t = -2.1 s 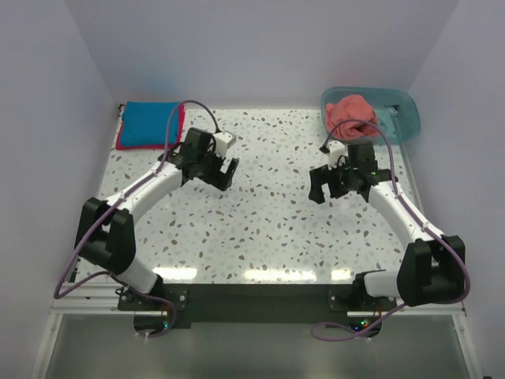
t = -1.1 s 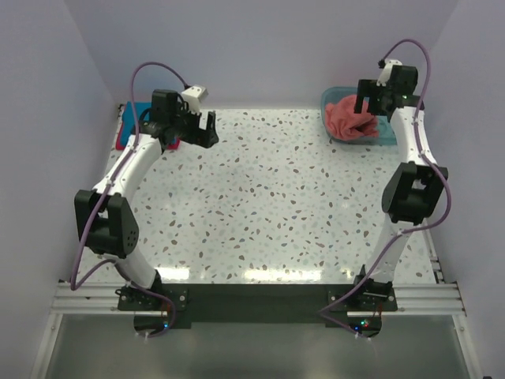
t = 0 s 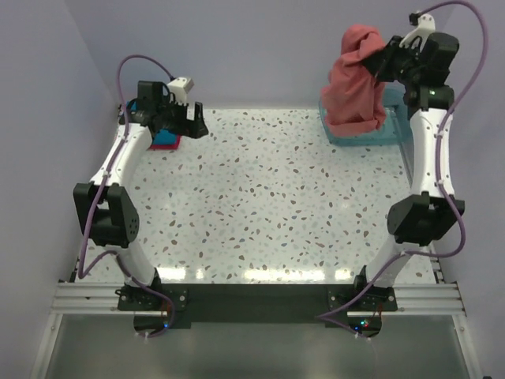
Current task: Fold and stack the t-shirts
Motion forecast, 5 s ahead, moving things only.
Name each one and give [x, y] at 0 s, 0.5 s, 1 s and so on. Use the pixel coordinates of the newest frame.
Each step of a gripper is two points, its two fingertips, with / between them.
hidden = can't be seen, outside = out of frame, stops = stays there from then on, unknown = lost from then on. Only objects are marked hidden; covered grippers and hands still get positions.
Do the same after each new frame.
salmon-red t-shirt: [354, 85] [283, 169] [265, 188] [264, 189] [264, 189] [266, 186] [265, 177] [253, 173] [248, 180] [239, 190] [245, 199]
robot's left gripper: [186, 126]/[207, 131] [179, 115]/[200, 123] [213, 170]/[224, 188] [233, 179]/[239, 200] [237, 182]/[241, 207] [254, 214]/[253, 223] [206, 156]/[206, 156] [186, 144]/[193, 158] [204, 165]/[212, 176] [160, 180]/[176, 179] [162, 188]/[174, 184]
robot's right gripper: [364, 61]/[366, 61] [274, 116]/[295, 99] [299, 163]/[318, 153] [301, 202]/[315, 198] [291, 205]/[298, 202] [301, 191]/[301, 191] [324, 137]/[325, 137] [339, 134]/[339, 134] [301, 167]/[301, 167] [280, 234]/[278, 212] [270, 175]/[282, 156]

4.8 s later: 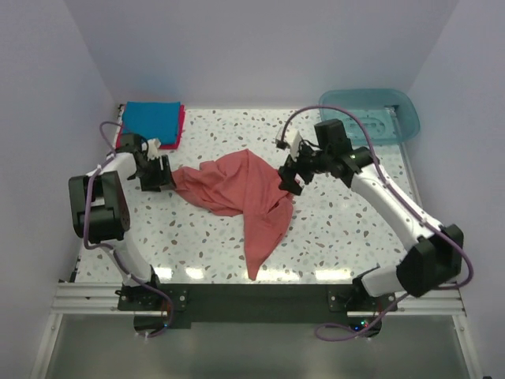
salmon-red t-shirt: [245, 199] [245, 199] [245, 199] [255, 182] [233, 196] [227, 202] [227, 202] [227, 202] [227, 198] [230, 131] [224, 98]
robot's left gripper: [160, 190]/[175, 186] [170, 182]/[170, 182] [171, 178]/[171, 178] [179, 165]/[179, 165] [154, 156]/[154, 156] [156, 167]/[156, 167] [158, 165]/[158, 165] [158, 165]/[158, 165] [155, 151]/[155, 151] [142, 107]/[142, 107] [95, 48]/[95, 48]
robot's right gripper: [279, 188]/[288, 165] [257, 157]/[273, 147] [247, 156]/[259, 152] [267, 144]/[267, 143] [232, 218]/[235, 200] [267, 165]/[278, 158] [258, 164]/[268, 155] [261, 171]/[266, 164] [270, 163]/[270, 163] [312, 88]/[312, 87] [362, 42]/[363, 41]

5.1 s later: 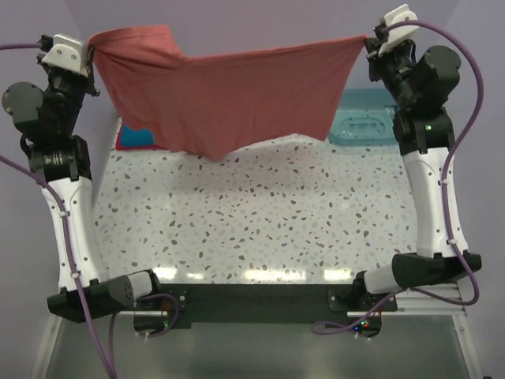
salmon-red t-shirt: [223, 94] [229, 126] [248, 208] [248, 247] [241, 235] [240, 231] [241, 245] stops
robot's left gripper: [88, 44]/[88, 44] [19, 64]/[19, 64] [83, 91]/[83, 91] [173, 162]/[173, 162] [175, 140]/[175, 140] [171, 145]/[171, 145] [176, 199]/[176, 199] [186, 231]/[186, 231] [182, 225]/[183, 236] [198, 205]/[203, 214] [204, 210]/[209, 218]
robot's right gripper: [368, 38]/[369, 38] [453, 57]/[454, 56] [404, 84]/[405, 84] [334, 165]/[335, 164] [326, 148]/[326, 148] [327, 148]/[327, 148] [338, 171]/[338, 170] [335, 187]/[336, 187] [341, 189]/[343, 178] [321, 185]/[323, 177] [323, 192]/[326, 185]

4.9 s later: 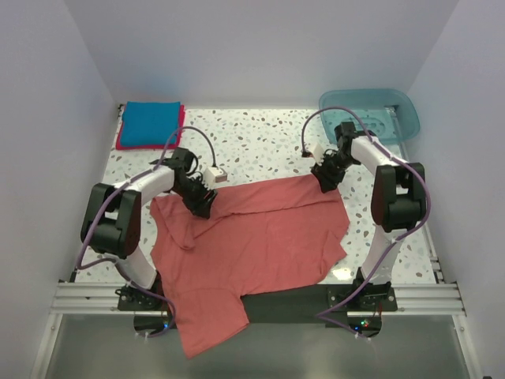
salmon-red t-shirt: [241, 249] [241, 249] [241, 249] [241, 249] [240, 246] [237, 199] [237, 193] stops
robot's left gripper: [204, 209]/[209, 217] [203, 212]/[207, 217] [214, 226]/[214, 226] [196, 209]/[199, 214] [179, 211]/[182, 213] [185, 154]/[190, 158] [182, 177]/[188, 185] [181, 195]/[187, 203] [180, 197]/[186, 205] [176, 210]/[179, 219] [175, 224]/[176, 234]
robot's right gripper: [322, 192]/[326, 185] [323, 195]/[326, 188] [323, 196]/[326, 189] [322, 191]/[325, 184] [327, 190]/[331, 183] [321, 157]/[328, 148] [328, 201]/[337, 194] [325, 212]/[334, 206] [325, 216]/[325, 216] [338, 230]/[349, 217] [332, 239]/[335, 227]

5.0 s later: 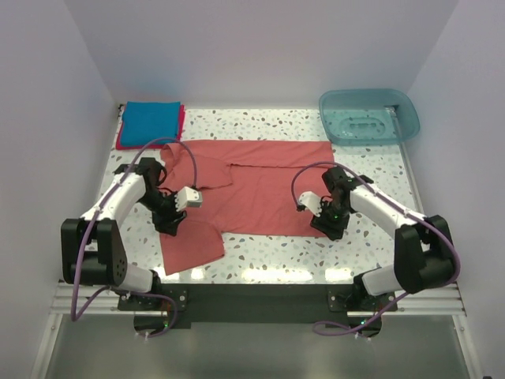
salmon-red t-shirt: [239, 194] [239, 194] [239, 194] [239, 194] [242, 192] [246, 187] [249, 181] stops
robot's left gripper: [175, 225]/[176, 235] [173, 231]/[173, 243] [173, 242]/[171, 253] [172, 242]/[172, 242] [170, 237]/[170, 237] [173, 193]/[173, 193] [175, 166]/[175, 166] [179, 164]/[179, 164] [179, 160]/[179, 162] [171, 177]/[175, 181] [172, 205]/[176, 207]
robot's right gripper: [331, 239]/[334, 228] [332, 233]/[333, 232] [332, 232]/[332, 232] [333, 229]/[333, 228] [343, 226]/[343, 225] [341, 205]/[341, 204] [339, 182]/[339, 182] [340, 181]/[340, 181] [338, 178]/[339, 178] [337, 184]/[341, 179] [337, 209]/[341, 204]

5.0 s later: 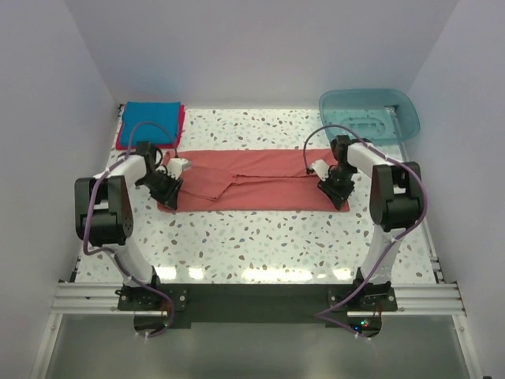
robot's left gripper: [172, 206]/[176, 208] [173, 180]/[180, 183] [170, 183]/[178, 183] [170, 186]/[178, 186] [169, 191]/[177, 191] [168, 190]/[175, 190] [170, 192]/[176, 192] [173, 185]/[174, 185] [181, 175]/[181, 175] [181, 171]/[181, 171] [180, 192]/[180, 192]
robot's right gripper: [338, 209]/[341, 205] [304, 173]/[311, 166] [231, 193]/[242, 190] [219, 201]/[229, 201] [213, 199]/[222, 200] [217, 200]/[217, 200] [219, 199]/[219, 200] [221, 200]/[221, 200] [230, 188]/[231, 188] [232, 179]/[233, 179] [235, 189]/[235, 189]

